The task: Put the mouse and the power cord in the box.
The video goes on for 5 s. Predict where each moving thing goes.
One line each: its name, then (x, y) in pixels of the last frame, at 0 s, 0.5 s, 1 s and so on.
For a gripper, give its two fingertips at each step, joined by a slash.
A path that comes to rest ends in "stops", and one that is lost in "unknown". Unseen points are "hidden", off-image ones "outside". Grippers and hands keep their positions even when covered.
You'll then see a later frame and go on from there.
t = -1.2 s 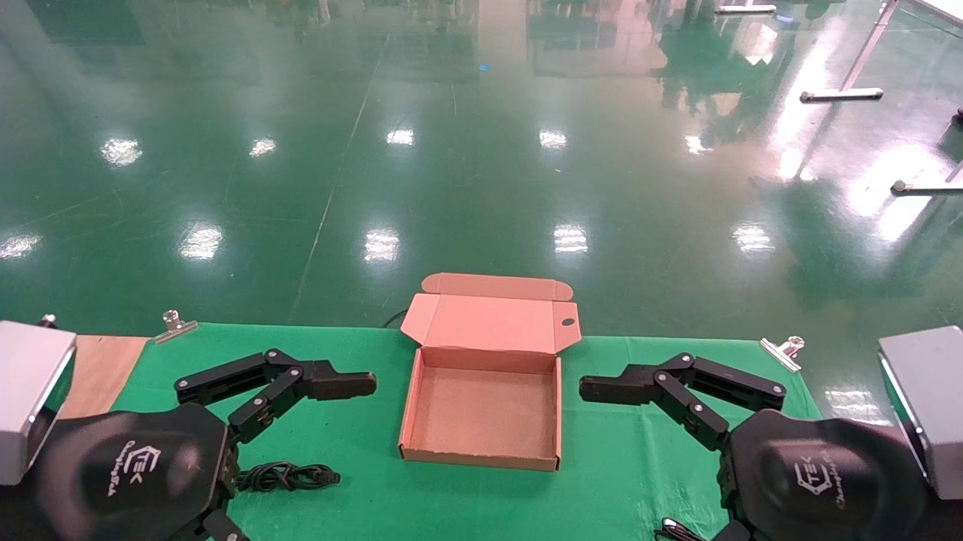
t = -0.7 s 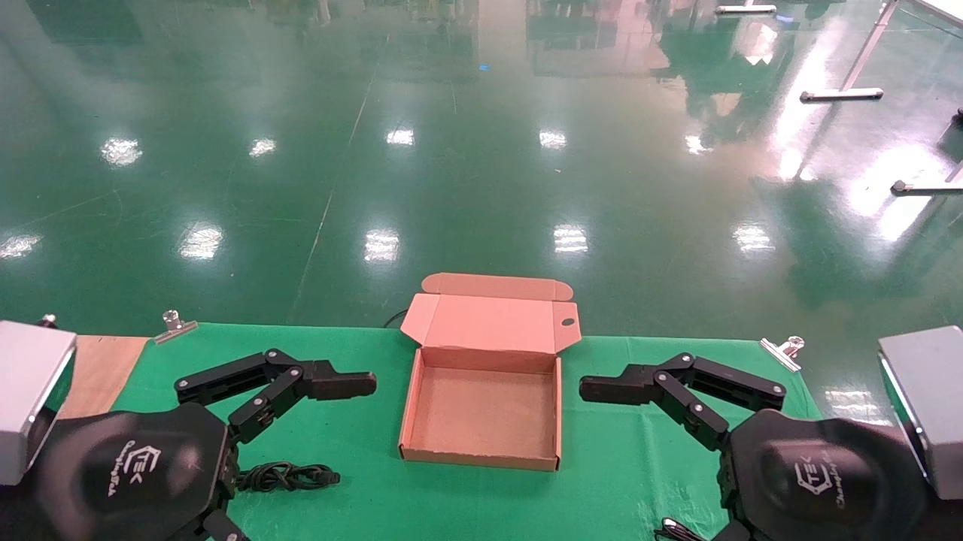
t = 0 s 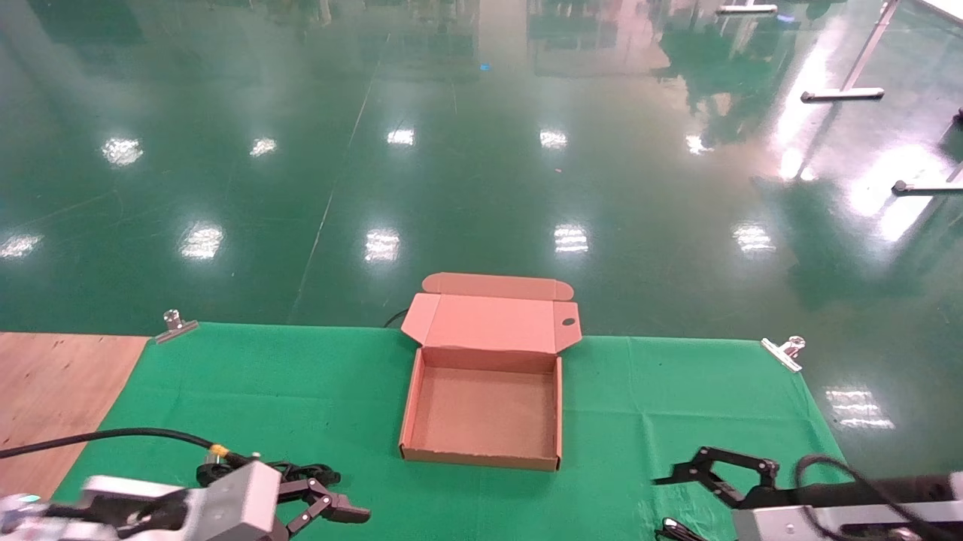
bundled black power cord: (268, 476) (268, 476) (269, 475) (272, 467) (272, 467) (272, 467) (273, 466) (278, 466) (314, 434) (370, 372) (425, 306)
black wired mouse: (689, 538) (689, 538) (689, 538) (689, 538) (689, 538) (689, 538) (689, 538) (691, 539) (669, 482) (627, 393) (572, 336)
robot's left gripper: outside/(361, 513) outside/(295, 480) (260, 488)/(262, 432) (263, 478)/(264, 423) (267, 495)/(269, 439) (265, 486)/(265, 443) (266, 479)/(266, 458) (271, 478)/(272, 464) (298, 457)/(299, 442) (367, 374)/(370, 358) (418, 316)/(420, 302)
robot's right gripper: outside/(672, 508) outside/(714, 489) outside/(707, 490) outside/(714, 476) outside/(711, 505) outside/(706, 528) outside/(707, 539) outside (704, 506)/(702, 499) (646, 365)/(645, 359) (576, 308)/(576, 302)

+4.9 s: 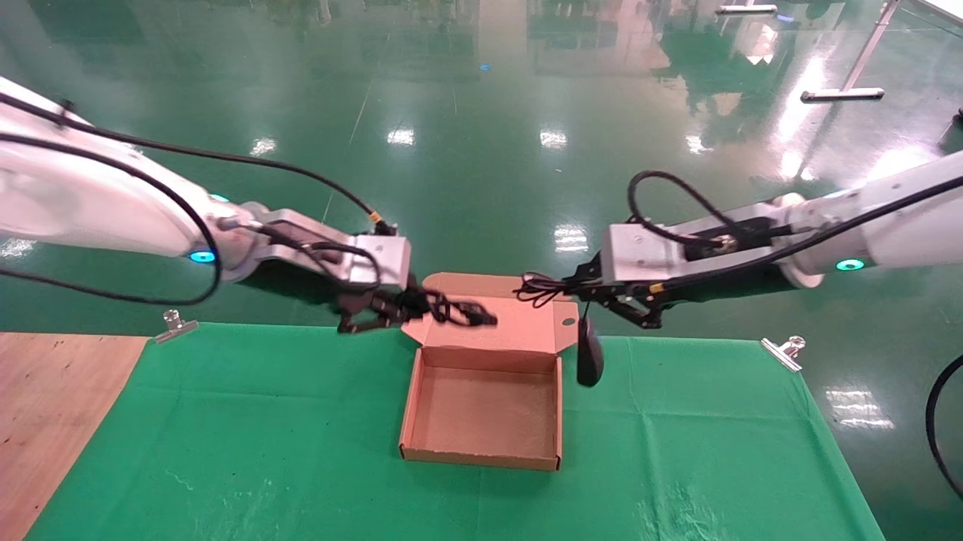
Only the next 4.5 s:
bundled black power cord: (420, 305) (450, 330) (477, 373) (484, 389) (484, 397) stops
black wired mouse: (582, 340) (564, 344) (581, 359) (555, 357) (485, 375) (453, 416) (472, 429) (482, 432) stops
robot's left gripper: (410, 319)/(412, 305) (452, 353)/(452, 340) (461, 369)/(459, 355) (471, 388)/(467, 361) (379, 424)/(370, 372) (323, 465)/(312, 403) (326, 473)/(315, 411) (330, 467)/(319, 406) (349, 438)/(333, 375) (361, 418)/(343, 349)
robot's right gripper: (582, 309)/(581, 303) (575, 318)/(574, 313) (579, 330)/(578, 325) (555, 327)/(554, 323) (484, 345)/(483, 341) (469, 398)/(468, 394) (491, 398)/(490, 393) (487, 409)/(487, 393) (475, 438)/(482, 396) (480, 449)/(499, 385)

